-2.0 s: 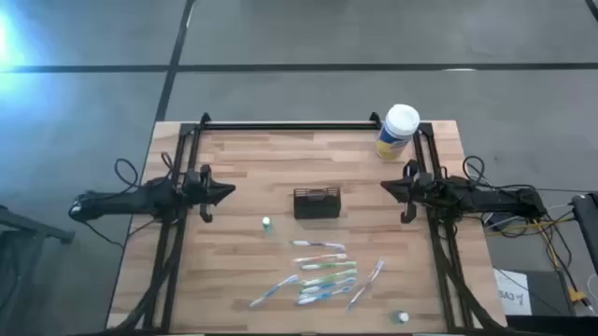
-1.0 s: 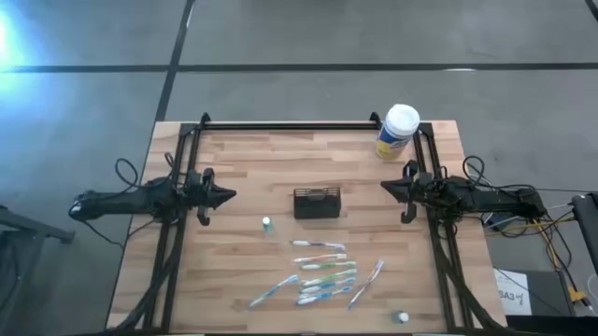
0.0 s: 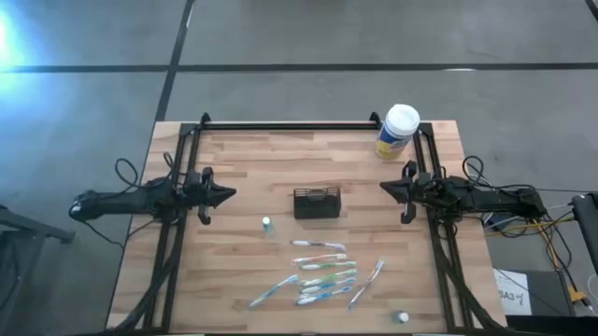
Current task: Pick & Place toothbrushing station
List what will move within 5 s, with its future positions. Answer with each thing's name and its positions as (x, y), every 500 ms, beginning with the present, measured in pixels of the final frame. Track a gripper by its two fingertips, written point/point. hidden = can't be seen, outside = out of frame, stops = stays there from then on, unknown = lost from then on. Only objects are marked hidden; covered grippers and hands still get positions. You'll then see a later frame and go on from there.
robot's left gripper: (237, 192)/(237, 193) (227, 181)/(227, 181) (236, 190)/(236, 190) (247, 195)/(247, 198) (254, 192)/(256, 200) (260, 195)/(266, 204) (262, 215)/(271, 228) (263, 217)/(273, 229) (263, 217)/(271, 227) (266, 220)/(270, 224) (269, 214)/(271, 220)
robot's right gripper: (380, 185)/(380, 185) (382, 186)/(382, 186) (378, 182)/(378, 182) (371, 192)/(371, 192) stops

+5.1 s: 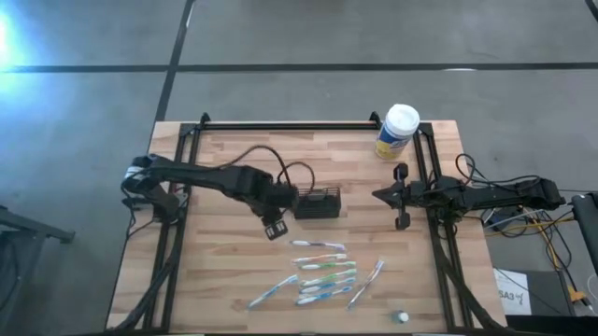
robot's left gripper: (275, 210)/(277, 216) (302, 194)/(303, 200) (310, 190)/(311, 196) (313, 195)/(312, 201) (314, 200)/(314, 206) (314, 202)/(313, 207) (313, 201)/(312, 206) (313, 197)/(312, 203) (315, 194)/(313, 207) (315, 193)/(314, 205) (319, 190)/(317, 203)

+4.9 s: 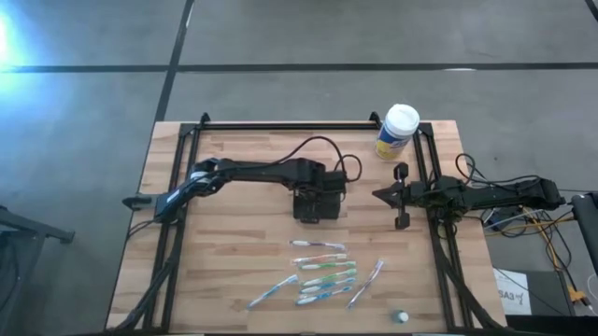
robot's left gripper: (317, 191)/(315, 204) (307, 185)/(306, 196) (282, 194)/(282, 194) (266, 190)/(266, 190) (251, 191)/(251, 192) stops
robot's right gripper: (372, 193)/(372, 193) (372, 194)/(372, 194) (371, 195)/(371, 195) (370, 196)/(370, 196) (370, 198)/(370, 198) (385, 209)/(385, 209) (397, 272)/(397, 272) (395, 314)/(390, 303) (403, 327)/(394, 310) (410, 332)/(401, 316) (407, 322)/(399, 308)

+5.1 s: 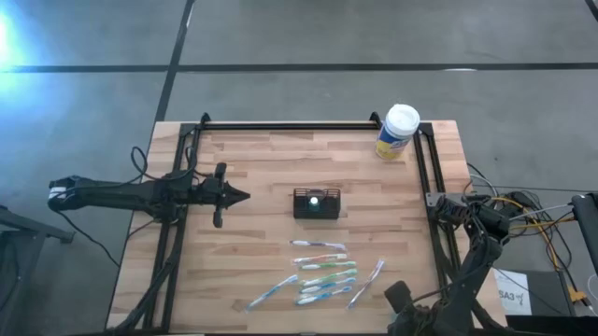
small teal bottle with white cap: hidden hidden hidden hidden (363, 281) (340, 228) (325, 208) hidden hidden hidden hidden
robot's right gripper: (407, 322)/(399, 309) (405, 321)/(399, 313) (402, 321)/(399, 315) (392, 313)/(390, 307) (370, 282)/(370, 275) (345, 225)/(347, 221) (328, 201)/(329, 196) (315, 199)/(316, 194) (320, 202)/(321, 197) stops

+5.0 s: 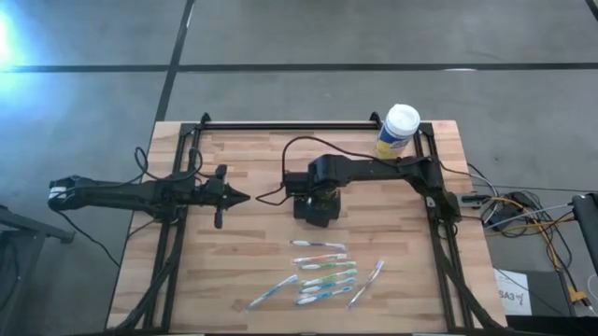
robot's left gripper: (249, 197)/(249, 197) (249, 196)/(249, 197) (249, 197)/(249, 197) (249, 197)/(249, 197) (249, 197)/(249, 197) (249, 196)/(249, 197) (249, 196)/(249, 197) (249, 195)/(249, 196) (248, 181)/(248, 182) (248, 183)/(248, 184) (244, 185)/(244, 186)
robot's right gripper: (321, 203)/(322, 198) (317, 205)/(318, 200) (318, 208)/(319, 204) (318, 210)/(319, 206) (317, 209)/(318, 202) (317, 206)/(319, 198) (310, 190)/(310, 181) (358, 179)/(357, 177) (376, 197)/(376, 197) (385, 200)/(385, 200) (384, 201)/(384, 201)

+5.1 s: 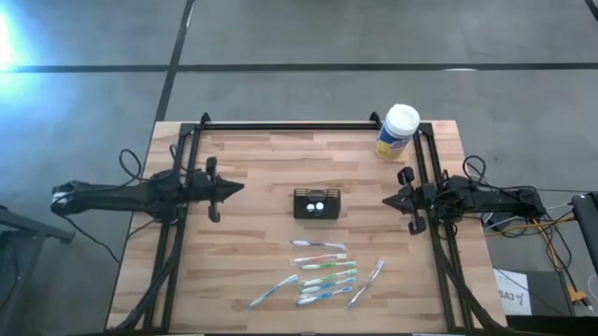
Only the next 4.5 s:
robot's left gripper: (244, 186)/(244, 186) (241, 190)/(241, 191) (235, 192)/(236, 192) (235, 190)/(236, 190) (245, 185)/(245, 185) (298, 210)/(298, 216) (321, 233)/(321, 244) (319, 241)/(318, 252) (319, 240)/(319, 250) (317, 237)/(317, 247)

